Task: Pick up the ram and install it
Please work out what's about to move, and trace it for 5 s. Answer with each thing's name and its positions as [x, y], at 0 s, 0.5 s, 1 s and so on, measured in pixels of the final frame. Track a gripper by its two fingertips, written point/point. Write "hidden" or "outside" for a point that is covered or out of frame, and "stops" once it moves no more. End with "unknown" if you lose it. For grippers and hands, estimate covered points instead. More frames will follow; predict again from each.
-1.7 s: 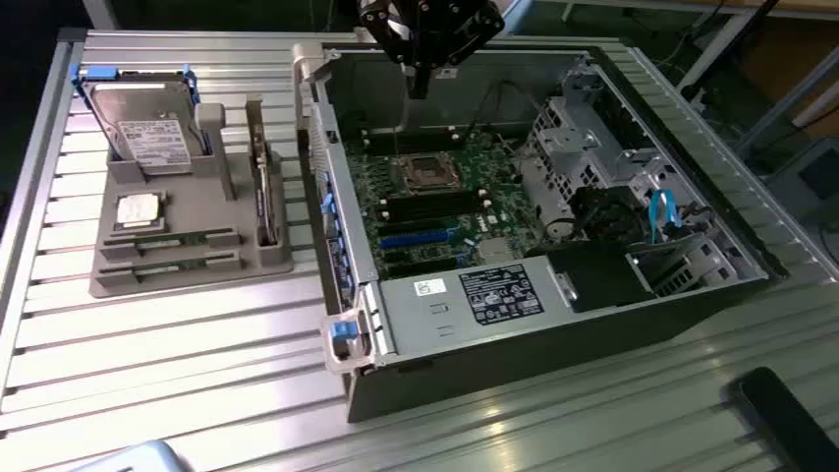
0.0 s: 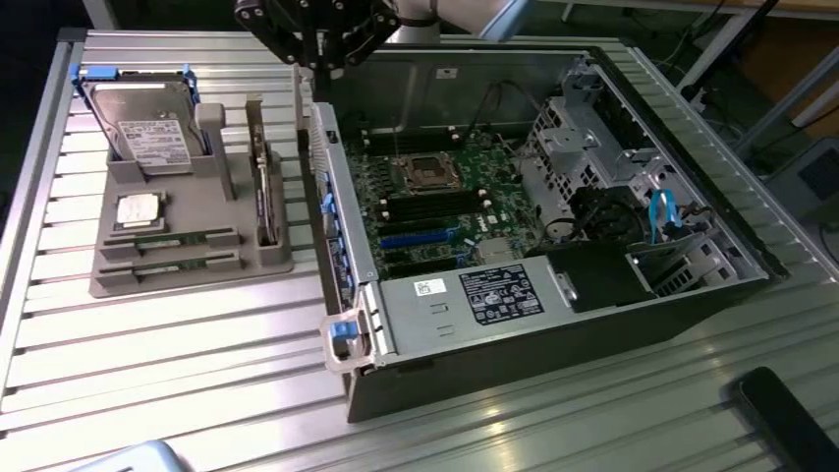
black robot gripper: [317, 102]/[326, 102] [271, 104]/[281, 104] [218, 106]/[228, 106] [155, 109]/[165, 108] [124, 110]/[134, 108] [112, 114]/[122, 112] [113, 119]/[123, 118] [116, 128]/[128, 127] [119, 135]/[131, 134] stops

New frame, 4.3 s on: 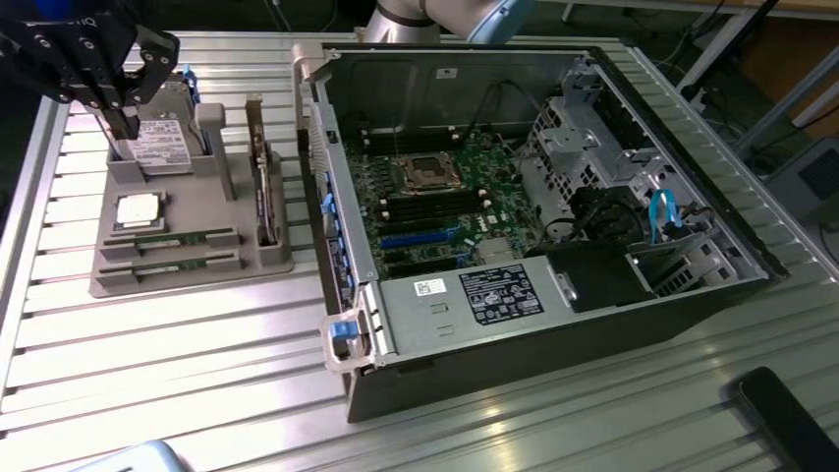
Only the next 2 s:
black robot gripper: [121, 139]/[132, 138] [121, 139]/[132, 138] [120, 142]/[135, 140] [120, 149]/[142, 146] [119, 156]/[149, 152]

